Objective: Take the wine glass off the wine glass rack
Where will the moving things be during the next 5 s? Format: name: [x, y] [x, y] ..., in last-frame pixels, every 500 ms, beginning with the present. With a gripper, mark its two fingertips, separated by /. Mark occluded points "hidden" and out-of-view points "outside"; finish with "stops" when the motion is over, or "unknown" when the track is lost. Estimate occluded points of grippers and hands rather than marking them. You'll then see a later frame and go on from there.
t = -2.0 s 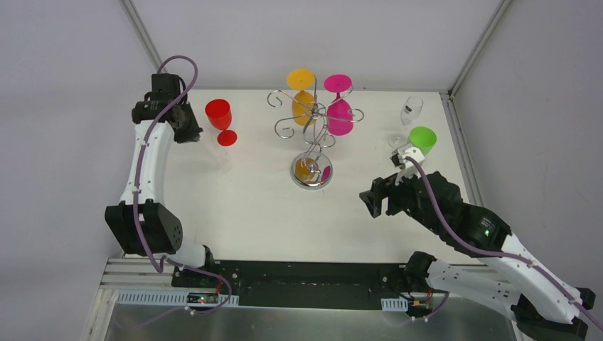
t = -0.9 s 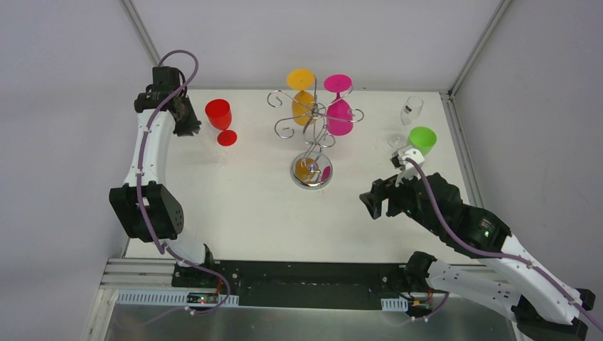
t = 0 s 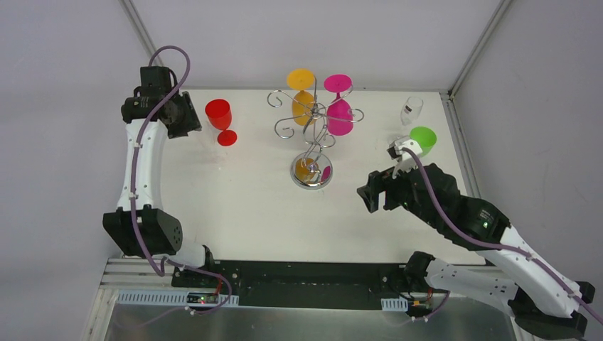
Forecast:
robot's left gripper: [188, 132]/[199, 128] [203, 131]/[214, 128] [224, 139]/[235, 138] [236, 162]/[247, 161] [236, 167]/[248, 166] stops
robot's right gripper: [359, 188]/[382, 178] [366, 144]/[394, 140] [371, 97]/[394, 106] [356, 74]/[370, 86] [350, 67]/[358, 76] [346, 65]/[353, 75] [343, 64]/[349, 74] [342, 64]/[348, 74] [344, 63]/[350, 73] [345, 62]/[351, 72] [349, 59]/[356, 69]

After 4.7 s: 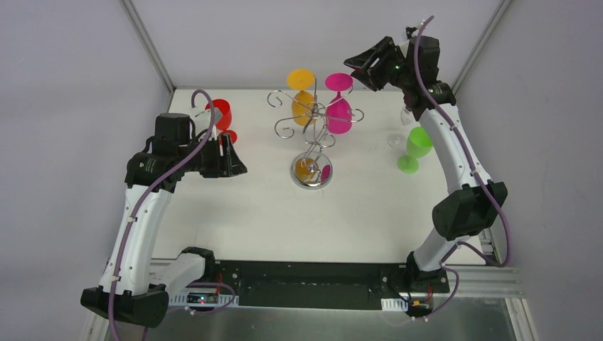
robot's right gripper: [347, 62]/[353, 72] [352, 58]/[358, 69] [352, 60]/[358, 70] [349, 62]/[355, 73] [346, 64]/[352, 74] [342, 65]/[347, 76] [341, 67]/[347, 77] [340, 68]/[347, 78] [338, 67]/[344, 77] [338, 74]/[344, 83] [340, 83]/[341, 84]

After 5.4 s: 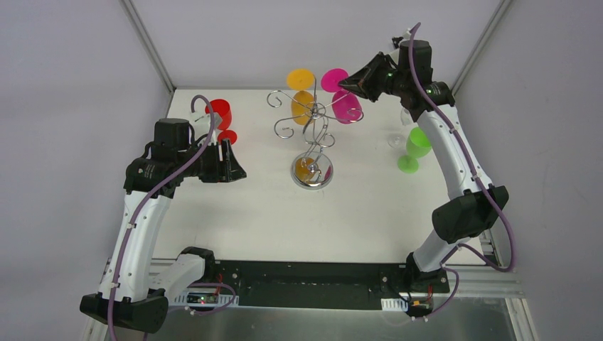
pink wine glass: [343, 100] [346, 105] [349, 101] [350, 101] [339, 105] [332, 99] [335, 92] [351, 104] [368, 117] [380, 133] [350, 171]
robot's left gripper: [233, 173]/[246, 173] [233, 173]/[246, 173] [233, 173]/[246, 173] [233, 173]/[246, 173] [233, 173]/[246, 173] [232, 173]/[245, 173] [232, 173]/[245, 173] [233, 173]/[247, 173] [245, 183]/[257, 183] [257, 191]/[267, 190] [278, 203]/[287, 202]
robot's right gripper: [340, 84]/[340, 84] [345, 88]/[345, 88] [351, 83]/[351, 83] [354, 84]/[354, 84] [342, 88]/[342, 88] [334, 82]/[334, 82] [337, 72]/[337, 72] [364, 71]/[364, 71] [384, 83]/[384, 83] [385, 125]/[385, 125] [352, 179]/[352, 179]

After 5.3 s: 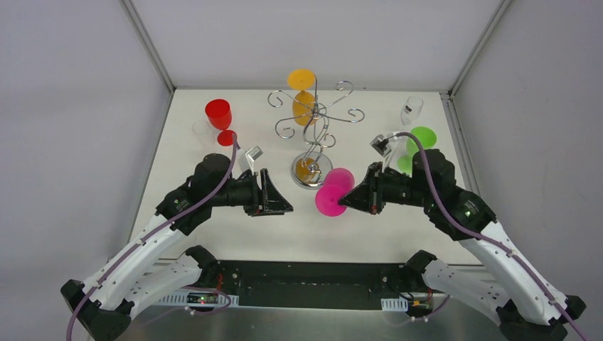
pink wine glass: [335, 189] [322, 194] [311, 191] [299, 188] [291, 188] [292, 191] [293, 194] [292, 203] [289, 217] [287, 223] [286, 225]
robot's left gripper: [285, 210]/[293, 207] [289, 206]/[296, 200] [295, 205]/[299, 198] [295, 208]/[299, 200] [296, 208]/[299, 202] [297, 206]/[297, 206] [296, 211]/[296, 211] [292, 228]/[292, 228] [283, 243]/[283, 243] [277, 248]/[277, 249] [276, 250]/[276, 250]
robot's right gripper: [339, 200]/[339, 200] [326, 213]/[326, 213] [307, 221]/[307, 221] [298, 220]/[298, 220] [294, 221]/[294, 221] [295, 218]/[295, 218] [296, 223]/[300, 212] [312, 214]/[323, 198] [322, 179]/[334, 172] [315, 194]/[320, 188] [304, 200]/[308, 196]

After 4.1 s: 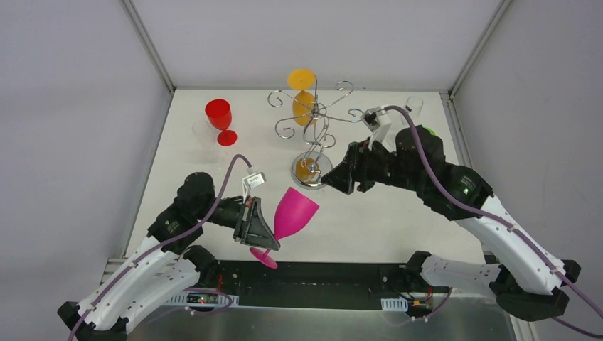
pink wine glass: [288, 221] [287, 224] [286, 226] [285, 227] [286, 230] [294, 235] [326, 222] [361, 202] [384, 189] [407, 177] [407, 176]
robot's left gripper: [280, 245]/[280, 245] [277, 249]/[276, 249] [276, 250]/[276, 250] [276, 250]/[276, 251] [275, 252]/[275, 252] [276, 249]/[276, 252] [278, 235]/[279, 240] [272, 224]/[278, 231] [261, 215]/[272, 225] [250, 205]/[265, 215] [244, 205]/[260, 216]
robot's right gripper: [322, 179]/[334, 173] [313, 196]/[317, 190] [304, 203]/[306, 199] [299, 213]/[299, 211] [298, 216]/[298, 216] [300, 220]/[300, 220] [335, 210]/[335, 210] [367, 193]/[367, 193] [397, 175]/[397, 175] [404, 165]/[404, 165] [401, 162]/[401, 162]

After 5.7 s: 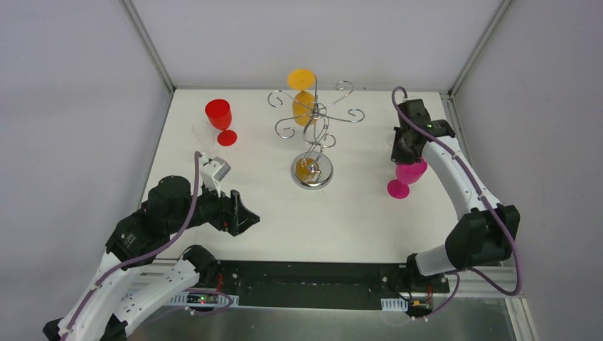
robot's left gripper: [242, 206]/[260, 217] [241, 207]/[259, 218] [238, 201]/[256, 212] [240, 173]/[262, 182] [259, 128]/[282, 134] [265, 92]/[283, 88] [272, 77]/[285, 70] [280, 78]/[290, 68] [286, 79]/[292, 71] [288, 77]/[292, 71] [291, 77]/[294, 72]
robot's right gripper: [399, 162]/[399, 162] [398, 157]/[402, 158] [398, 150]/[407, 152] [402, 142]/[414, 146] [397, 148]/[410, 153] [388, 157]/[399, 161] stops

